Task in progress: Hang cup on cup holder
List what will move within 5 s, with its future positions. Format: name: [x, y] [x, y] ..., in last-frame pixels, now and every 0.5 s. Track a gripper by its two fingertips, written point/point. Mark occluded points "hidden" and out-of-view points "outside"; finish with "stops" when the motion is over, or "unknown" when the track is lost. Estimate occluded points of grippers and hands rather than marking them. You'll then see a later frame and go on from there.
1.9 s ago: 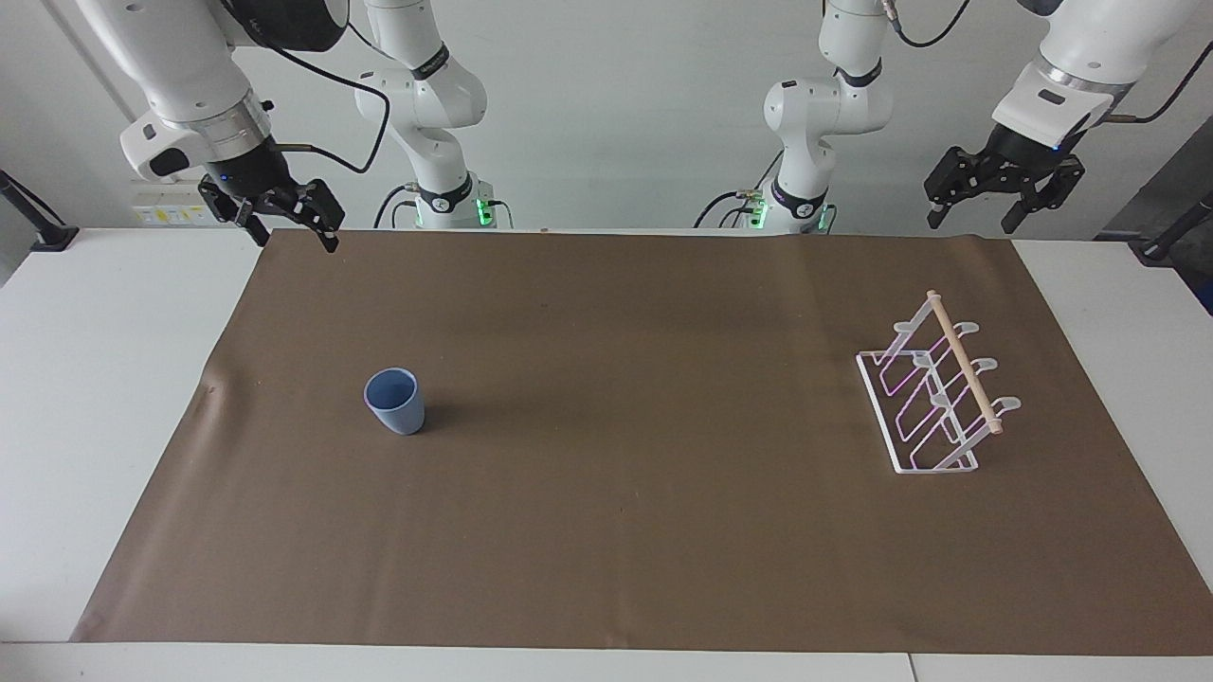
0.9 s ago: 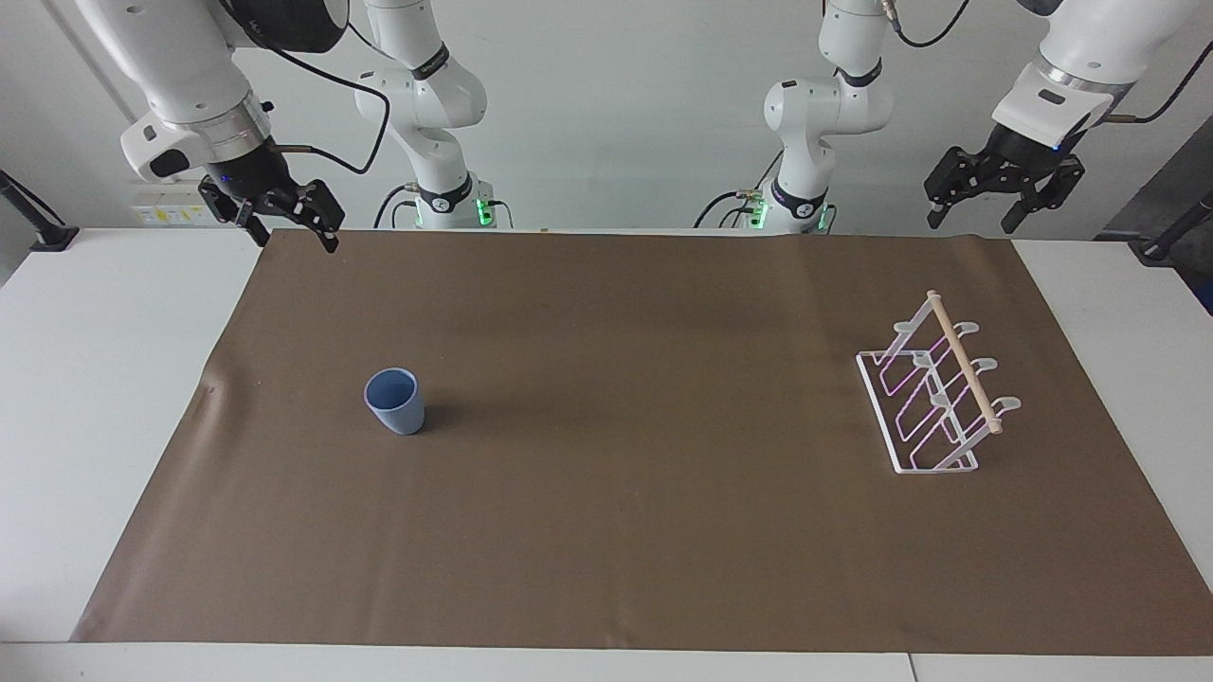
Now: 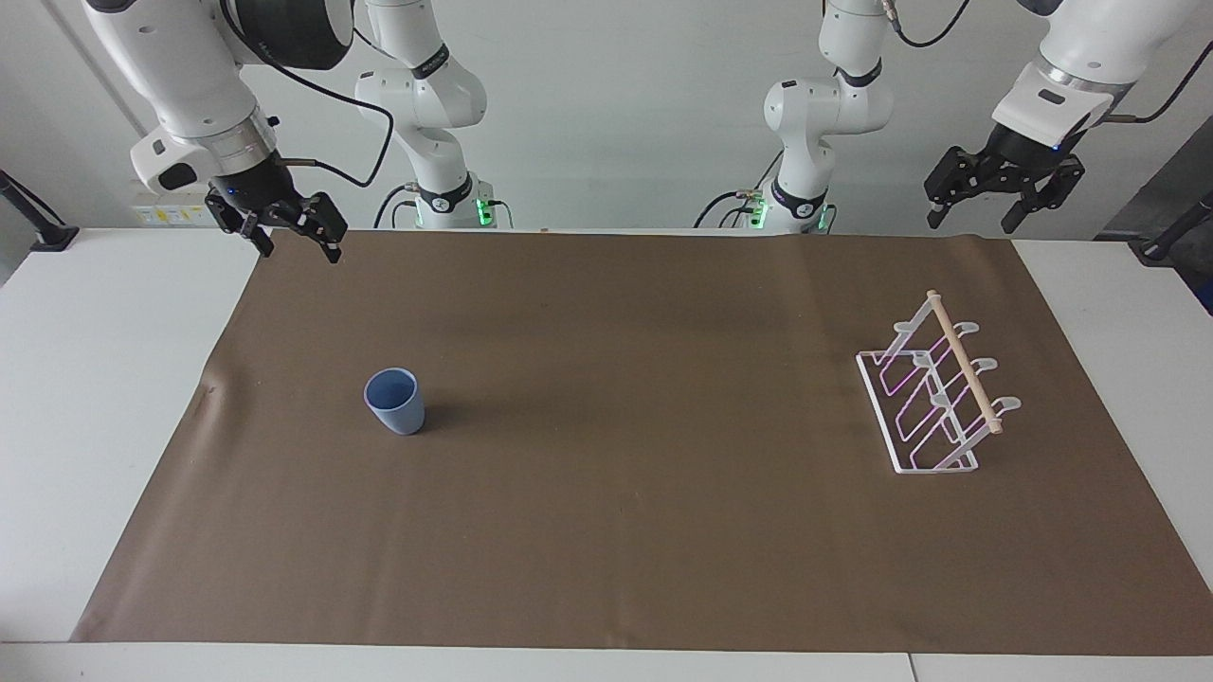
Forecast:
blue cup: [394, 402] [394, 402] [394, 402] [394, 402] [394, 401] [393, 400] [401, 399] [445, 378] [514, 327] [567, 283] [578, 260]
robot's left gripper: [937, 223]/[1006, 227] [927, 221]/[997, 226] [933, 222]/[1004, 227] [936, 219]/[1007, 224] [936, 218]/[1008, 223] [933, 218]/[1005, 223] [932, 218]/[1004, 223] [933, 216]/[1005, 221] [925, 213]/[997, 220] [895, 214]/[959, 222] [867, 225]/[917, 222]
robot's right gripper: [270, 251]/[333, 257] [285, 296]/[345, 299] [303, 351]/[361, 350] [311, 386]/[369, 381] [330, 400]/[384, 390] [361, 401]/[371, 399] [373, 401]/[376, 401] [410, 382]/[413, 381] [478, 338]/[480, 337] [548, 294]/[549, 291] [548, 280]/[549, 278]

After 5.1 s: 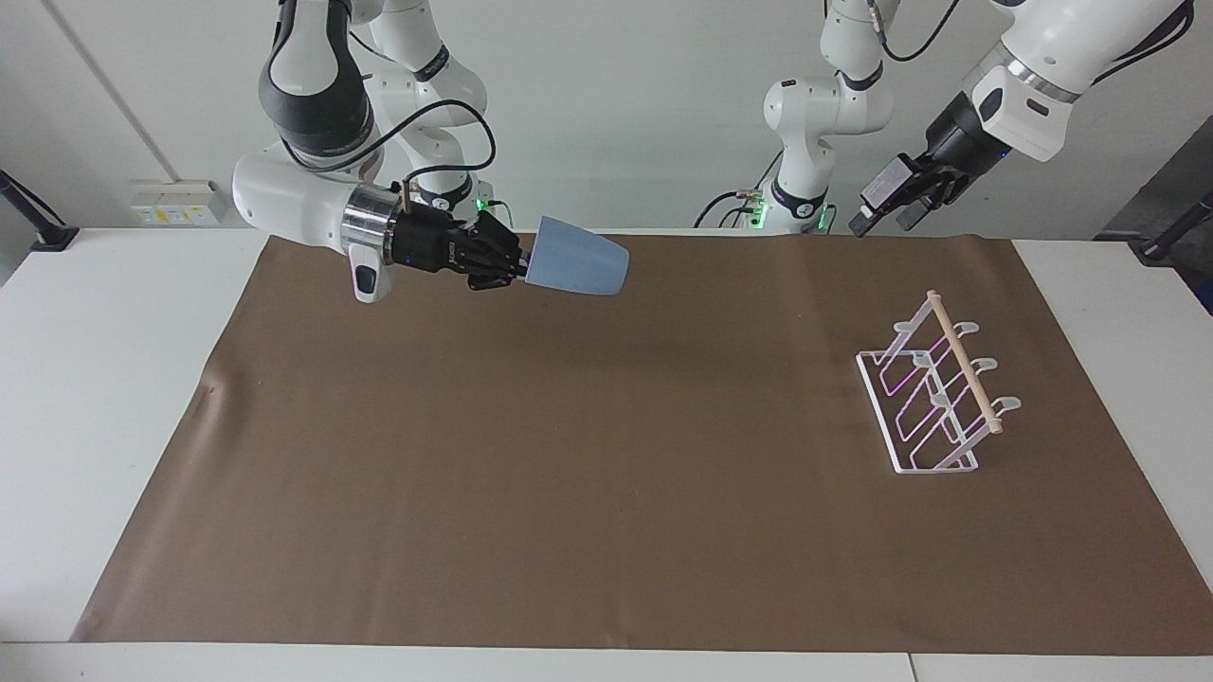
blue cup: [576, 258] [576, 243] [582, 239] [614, 243] [620, 242] stops
robot's left gripper: [858, 231]/[902, 225] [815, 274]/[825, 242] [760, 283]/[743, 234] [660, 250]/[647, 199] [655, 274]/[640, 222] [643, 278]/[630, 228] [639, 274]/[629, 233] [637, 269]/[627, 230] [639, 269]/[629, 229] stops
robot's right gripper: [550, 274]/[551, 272] [555, 259]/[555, 257] [560, 254]/[560, 253] [594, 256]/[594, 255] [593, 257]/[594, 255] [593, 254]/[594, 252] [591, 252]/[592, 250] [590, 266]/[593, 254] [587, 270]/[593, 248] [566, 274]/[572, 235] [524, 295]/[551, 260]

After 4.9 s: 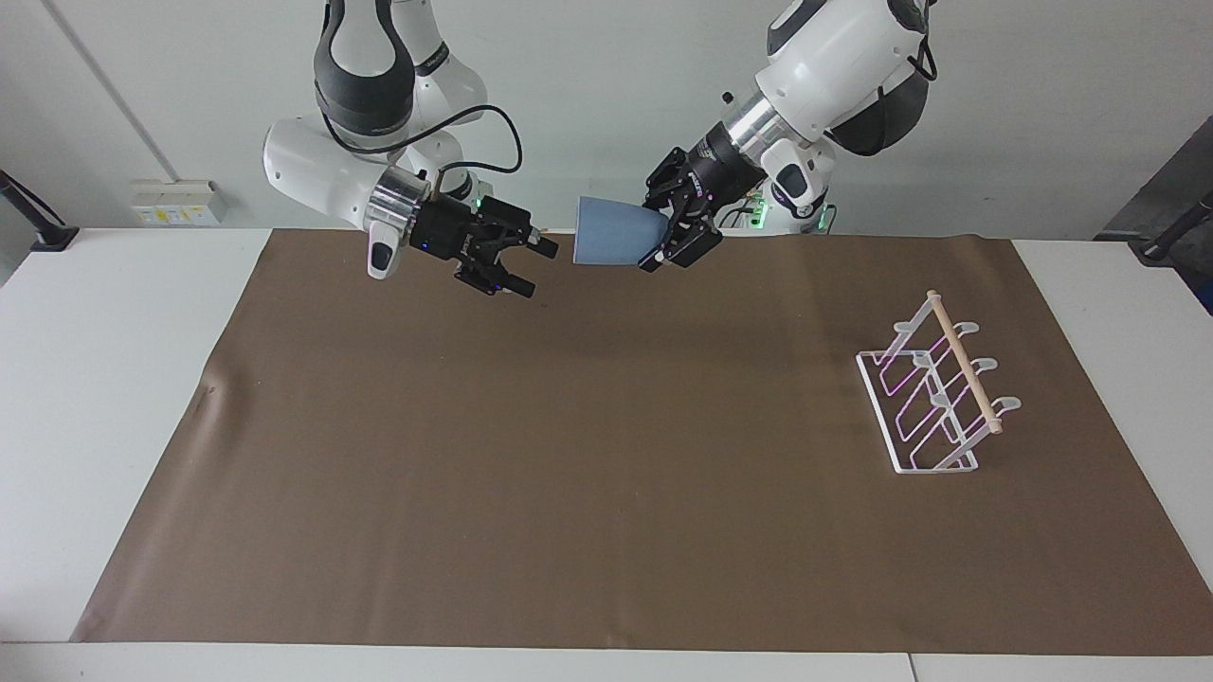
blue cup: [624, 233] [633, 243] [666, 250] [722, 249] [788, 254] [873, 265] [952, 298] [999, 334] [1012, 372] [1013, 394] [994, 403]
robot's left gripper: [645, 267]/[635, 228] [658, 275]/[648, 238] [689, 280]/[684, 246] [746, 274]/[747, 243] [812, 279]/[820, 247] [901, 291]/[910, 256] [982, 319]/[990, 286] [1034, 350]/[1040, 320] [1046, 387]/[1051, 355] [1049, 406]/[1051, 374] [1027, 415]/[1028, 383]
robot's right gripper: [533, 291]/[555, 255] [467, 309]/[513, 289] [384, 313]/[441, 305] [309, 293]/[371, 293] [285, 255]/[351, 256] [278, 253]/[344, 254] [263, 252]/[328, 254] [264, 250]/[330, 251] [246, 205]/[315, 206] [247, 202]/[315, 203] [258, 208]/[324, 209]

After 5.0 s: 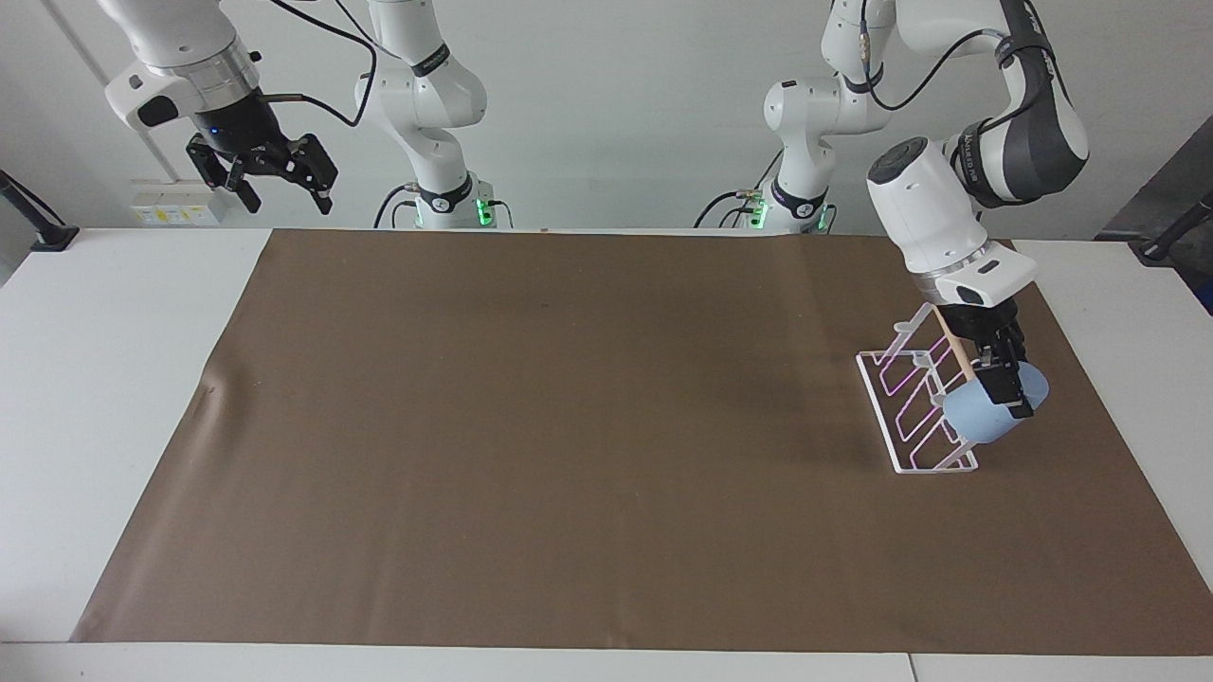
blue cup: [995, 404] [953, 396] [946, 390] [936, 391] [921, 409] stops
robot's left gripper: [1028, 415]/[1030, 382] [983, 409]/[988, 378] [974, 404]/[981, 373] [966, 398]/[973, 369] [968, 397]/[979, 358] [957, 392]/[969, 354] [932, 359]/[956, 320] [881, 312]/[933, 285] [858, 269]/[924, 259] [870, 246]/[939, 245] [898, 228]/[968, 232]
robot's right gripper: [258, 207]/[324, 208] [262, 218]/[328, 220] [263, 218]/[328, 220] [262, 219]/[328, 220] [262, 221]/[328, 222] [262, 225]/[327, 226] [250, 221]/[314, 224] [238, 219]/[301, 223] stops

